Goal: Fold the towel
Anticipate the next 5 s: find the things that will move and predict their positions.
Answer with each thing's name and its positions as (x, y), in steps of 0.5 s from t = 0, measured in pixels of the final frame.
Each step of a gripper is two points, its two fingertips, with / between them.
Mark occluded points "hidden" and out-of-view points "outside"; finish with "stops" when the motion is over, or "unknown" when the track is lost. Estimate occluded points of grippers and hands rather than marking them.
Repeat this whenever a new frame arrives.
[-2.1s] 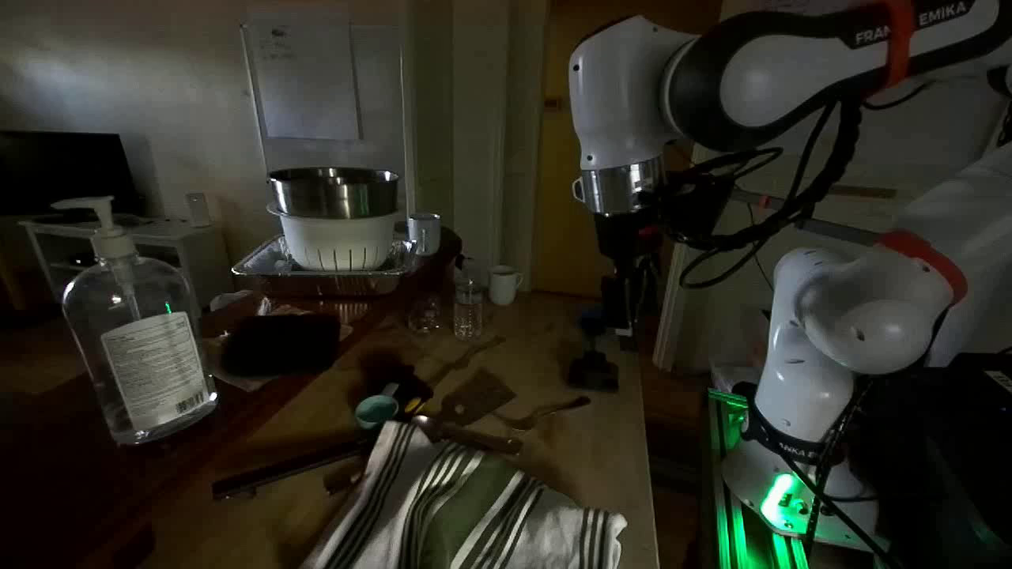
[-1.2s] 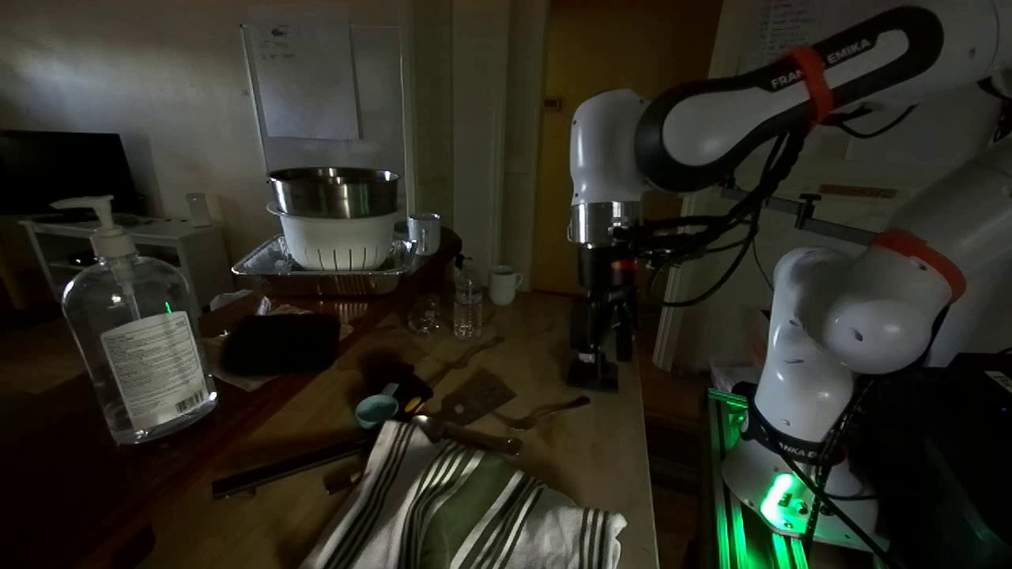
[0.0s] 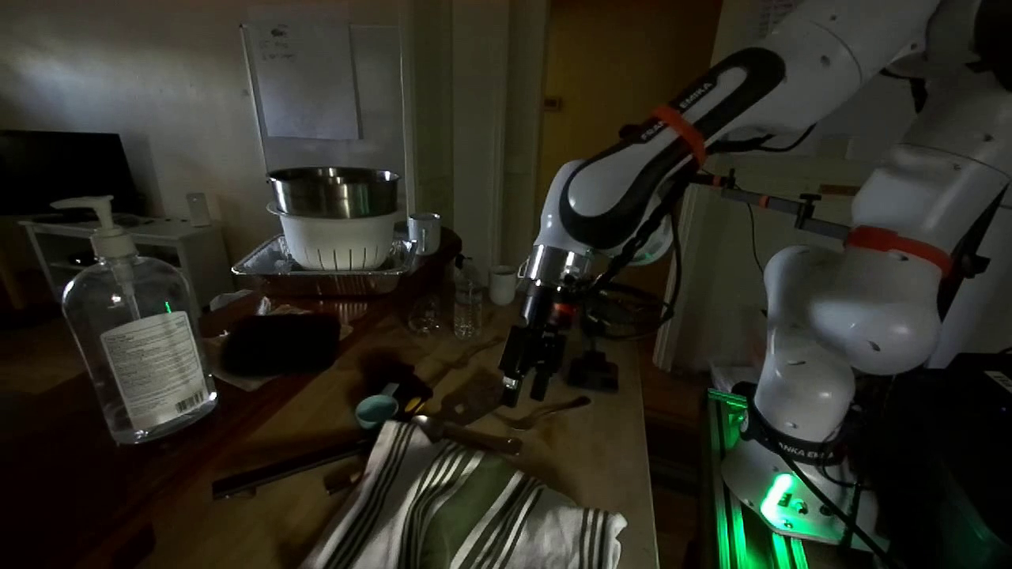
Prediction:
green and white striped towel: (462, 522) (462, 522) (462, 522) (462, 522) (462, 522) (461, 523) (461, 525) (464, 522) (481, 501) (479, 504) (482, 518)
gripper: (537, 399)/(511, 406) (528, 434)/(516, 443) (524, 435)/(514, 445) (515, 436)/(500, 440) (509, 456)/(493, 461) (504, 474)/(492, 480) (503, 496)/(500, 499) (502, 489)/(501, 491) (507, 432)/(506, 434) (497, 441)/(495, 444) (501, 466)/(500, 471)

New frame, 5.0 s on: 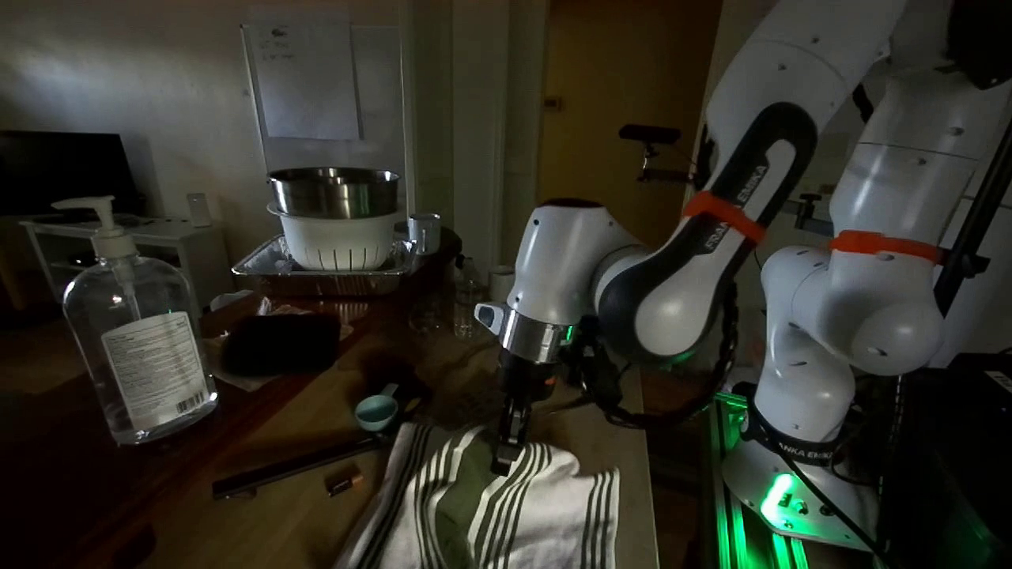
green and white striped towel: (482, 518) (504, 527) (508, 546) (500, 545) (468, 480) (467, 412) (466, 366) (459, 393) (474, 459) (490, 522) (513, 527)
gripper: (501, 466)/(500, 471) (522, 447)/(523, 453) (532, 512)/(535, 519) (509, 552)/(511, 559) (485, 385)/(487, 386) (533, 260)/(537, 255) (498, 223)/(501, 220) (473, 315)/(475, 316) (519, 499)/(523, 502) outside outside

